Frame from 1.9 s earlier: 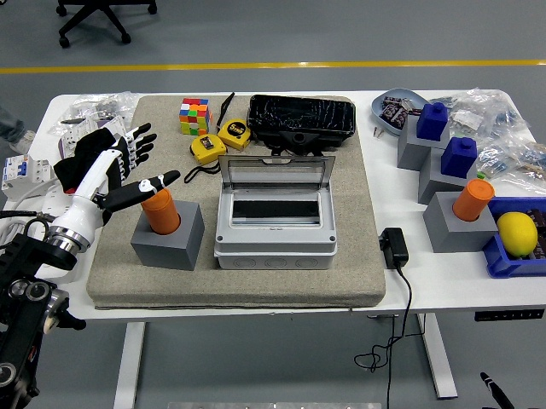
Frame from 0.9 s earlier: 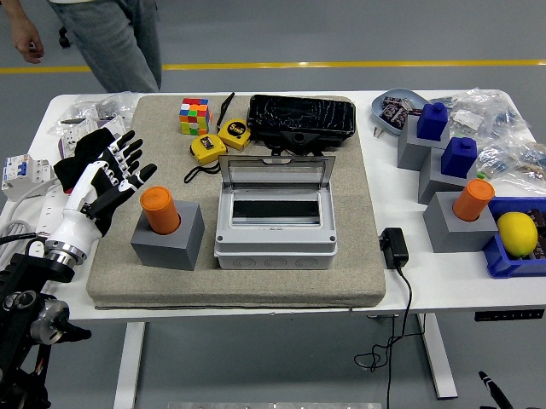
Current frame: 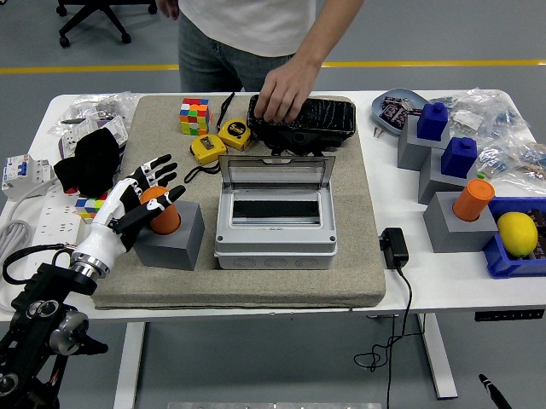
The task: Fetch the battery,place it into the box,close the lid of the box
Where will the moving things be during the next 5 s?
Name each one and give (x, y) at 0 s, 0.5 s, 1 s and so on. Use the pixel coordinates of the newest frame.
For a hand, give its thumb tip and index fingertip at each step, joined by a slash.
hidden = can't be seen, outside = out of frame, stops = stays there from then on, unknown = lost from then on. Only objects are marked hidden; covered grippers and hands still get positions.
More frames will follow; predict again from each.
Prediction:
orange cylindrical battery: (160, 210) (161, 210) (162, 210) (167, 210) (167, 211) (167, 212) (163, 215) (157, 213) (156, 202) (163, 181) (231, 192)
gray block with round socket: (168, 235) (168, 235) (168, 235) (171, 235) (171, 236) (171, 237) (167, 242) (162, 245) stops
left robot hand: (183, 188)/(170, 157) (198, 204)/(177, 160) (197, 204)/(174, 158) (209, 210)/(189, 164) (210, 215)/(187, 164) (210, 214)/(191, 181) (209, 214)/(187, 194) (206, 209)/(179, 195) (206, 195)/(177, 182) (217, 177)/(186, 162) (285, 215)/(262, 181)
human hand on the left: (176, 10)/(175, 19) (217, 27)/(216, 35) (212, 49)/(210, 56) (209, 49)/(207, 55) (211, 49)/(208, 55) (213, 49)/(210, 56) stops
human hand on the right: (258, 114)/(267, 120) (268, 157)/(266, 176) stops

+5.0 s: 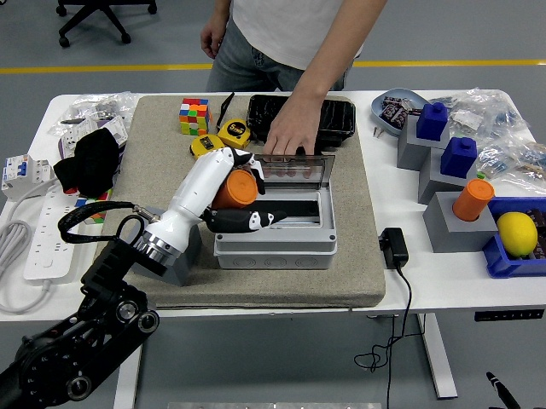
orange cylindrical battery: (231, 192) (264, 209) (275, 206) (273, 195) (275, 199) (275, 200) (273, 209) hidden hidden hidden hidden
left robot hand: (285, 215)/(262, 181) (311, 238)/(295, 190) (324, 233)/(306, 189) (322, 220)/(304, 180) (326, 223)/(306, 183) (327, 226)/(306, 187) (328, 224)/(313, 184) (337, 216)/(322, 173) (346, 175)/(331, 126) (335, 165)/(315, 110) (328, 182)/(303, 134)
human hand on the left: (215, 51)/(213, 58) (214, 51)/(212, 59) (213, 51)/(212, 59) (213, 51)/(212, 59) (213, 51)/(212, 59) (214, 51)/(213, 59) (213, 51)/(212, 59) (210, 48)/(209, 56) (193, 34)/(192, 42) (153, 21)/(152, 29) outside
human hand on the right: (268, 156)/(265, 176) (268, 156)/(265, 175) (268, 156)/(265, 175) (268, 156)/(265, 175) (268, 156)/(265, 175) (268, 156)/(265, 175) (268, 156)/(265, 175) (268, 156)/(265, 175) (269, 154)/(265, 175) (260, 142)/(265, 169) (246, 137)/(262, 169)

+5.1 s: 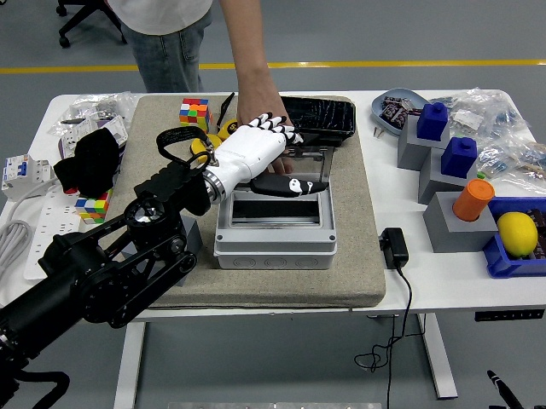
transparent box lid: (276, 168) (277, 184) (276, 202) stops
left robot hand: (327, 186)/(301, 141) (332, 219)/(312, 175) (340, 259)/(323, 214) (326, 183)/(322, 146) (172, 137)/(197, 92) (114, 116)/(125, 106) (130, 136)/(133, 123) (127, 134)/(131, 124) (128, 137)/(139, 130) (130, 139)/(141, 134) (129, 141)/(141, 139)
right robot hand: (490, 372)/(492, 407) (490, 371)/(492, 405) (491, 371)/(492, 406) (489, 375)/(494, 407) (487, 375)/(493, 407) (486, 377)/(492, 407) (483, 376)/(489, 407) (480, 376)/(485, 407) (482, 377)/(488, 407) (485, 377)/(491, 407) (480, 388)/(489, 407)
human hand on the right: (243, 136)/(261, 170) (243, 136)/(262, 168) (242, 136)/(265, 174) (226, 131)/(248, 158) outside outside outside outside outside outside outside

